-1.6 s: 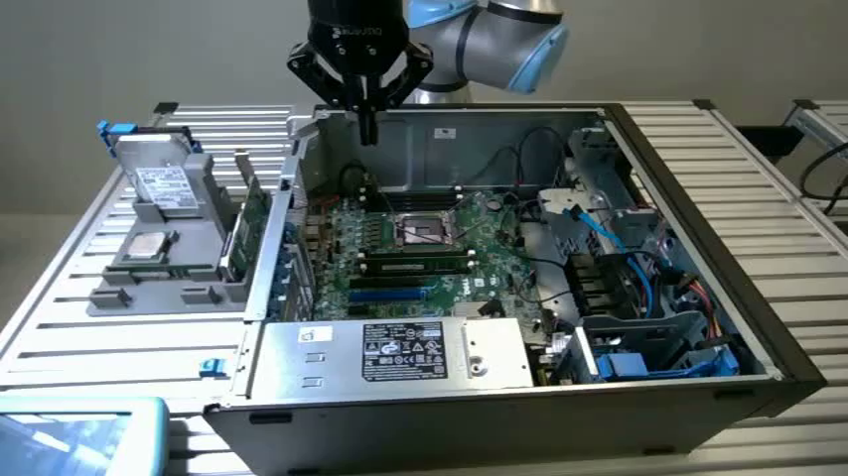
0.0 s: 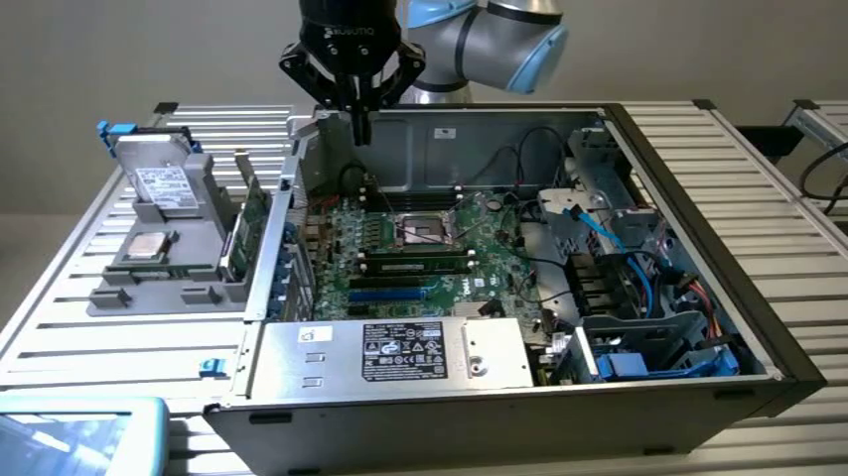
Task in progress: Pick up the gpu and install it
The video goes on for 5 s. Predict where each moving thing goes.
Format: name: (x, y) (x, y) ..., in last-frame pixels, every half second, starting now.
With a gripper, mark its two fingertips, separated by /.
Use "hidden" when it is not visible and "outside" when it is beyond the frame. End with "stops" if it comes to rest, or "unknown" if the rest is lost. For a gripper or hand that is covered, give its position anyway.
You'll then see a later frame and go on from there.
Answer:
gripper: (365, 140)/(363, 140) (352, 140)/(350, 140) (333, 141)/(331, 141) (311, 142)/(310, 142) (290, 143)/(288, 143) (269, 148)/(267, 148) (249, 153)/(247, 153) (228, 156)/(226, 156) (210, 159)/(209, 159) stops

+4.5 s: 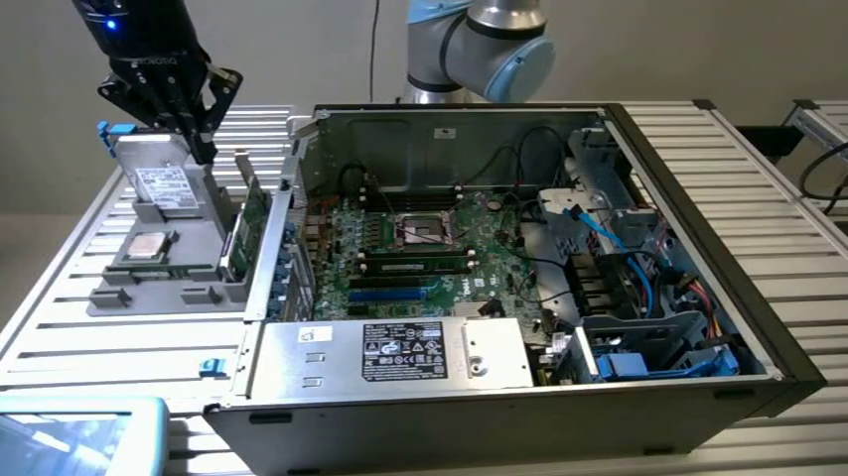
gripper: (209, 160)/(207, 160) (208, 160)/(207, 160) (208, 160)/(207, 160) (209, 160)/(206, 160) (218, 160)/(198, 160) (223, 163)/(192, 164) (224, 170)/(193, 170) (227, 174)/(197, 174) (230, 177)/(200, 178) (230, 183)/(201, 183) (229, 189)/(200, 189)

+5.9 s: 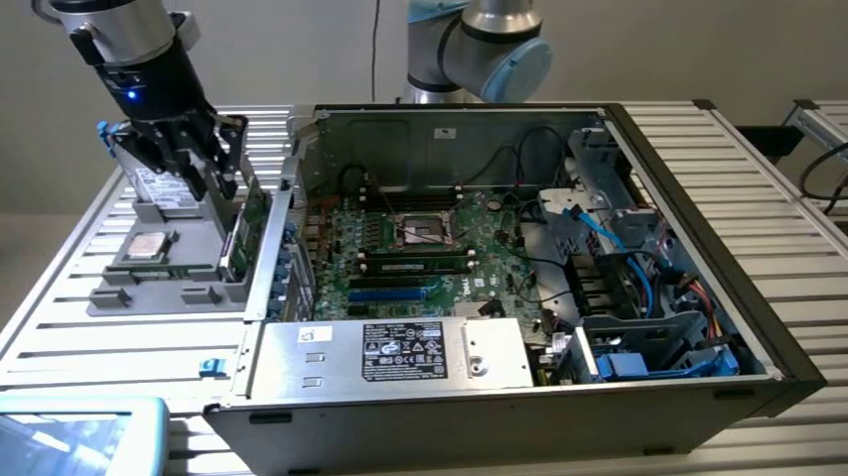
gripper: (232, 195)/(204, 196) (233, 200)/(205, 201) (235, 205)/(208, 206) (238, 210)/(210, 211) (239, 216)/(212, 216) (242, 216)/(216, 217) (245, 221)/(219, 221) (248, 225)/(222, 226) (251, 229)/(225, 230) (254, 233)/(228, 233) (256, 234)/(230, 235)

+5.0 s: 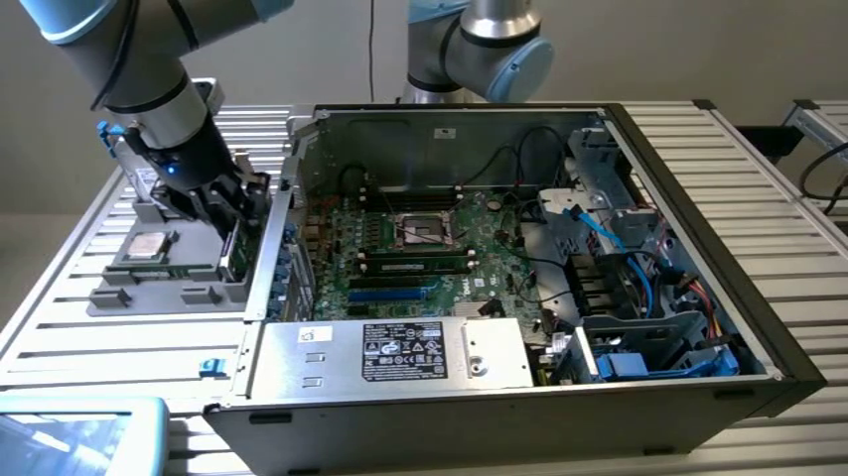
green graphics card: (245, 227) (245, 227) (245, 227) (245, 227) (245, 227) (244, 226) (243, 225) (240, 221) (235, 210) (229, 199) (224, 184)
gripper: (256, 234)/(230, 235) (257, 236)/(232, 237) (258, 237)/(232, 238) (258, 238)/(233, 239) (258, 238)/(233, 239) (253, 239)/(238, 239) (252, 238)/(238, 239) (248, 229)/(233, 230) (243, 217)/(228, 218) (238, 205)/(222, 205) (232, 191)/(216, 191)

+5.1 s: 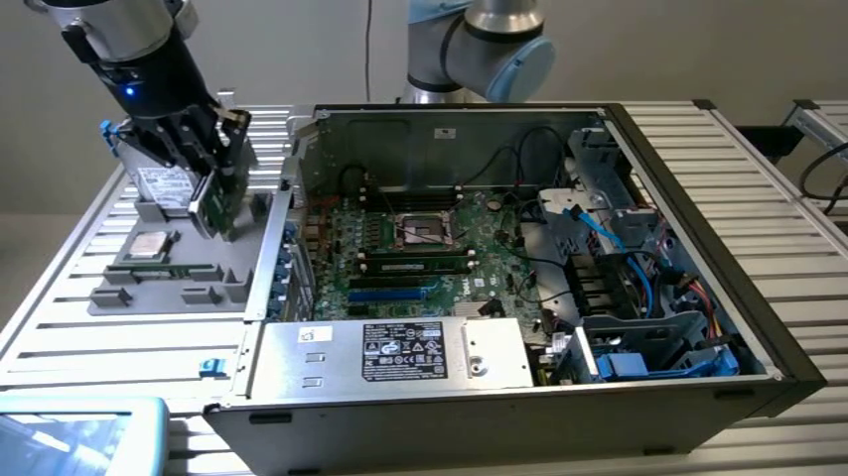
green graphics card: (223, 181) (218, 165) (214, 148) (212, 130) (215, 113) (220, 97) (225, 87) (234, 80) (249, 79) (268, 79) (287, 79)
gripper: (231, 188)/(215, 189) (225, 174)/(208, 174) (221, 157)/(204, 158) (219, 140)/(201, 141) (224, 122)/(205, 122) (230, 102)/(211, 102) (235, 87)/(215, 88) (240, 81)/(220, 81) (260, 81)/(239, 81) (281, 81)/(260, 81) (297, 81)/(277, 80)

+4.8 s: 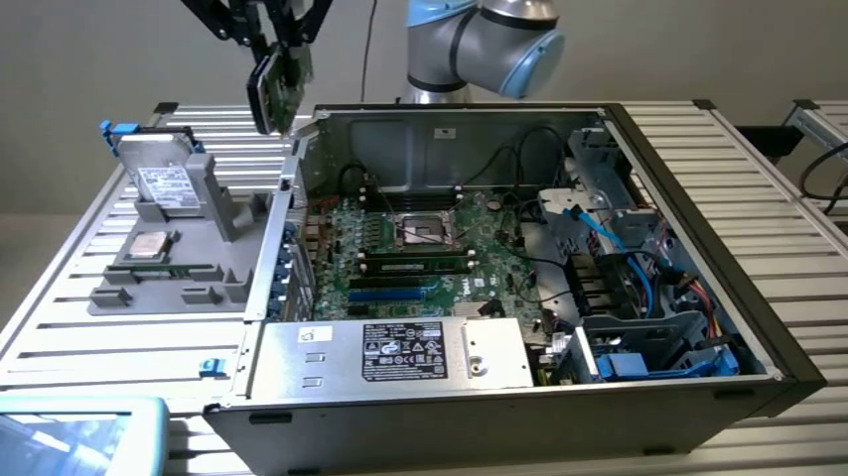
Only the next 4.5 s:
green graphics card: (280, 79) (298, 79) (317, 79) (336, 79) (355, 79) (376, 79) (397, 80) (419, 81) (436, 82) (450, 82)
gripper: (291, 81)/(271, 80) (309, 81)/(288, 80) (329, 81)/(308, 80) (347, 81)/(326, 79) (367, 80)/(347, 79) (387, 80)/(367, 78) (408, 80)/(388, 78) (428, 81)/(408, 79) (443, 81)/(424, 79) (458, 81)/(439, 79)

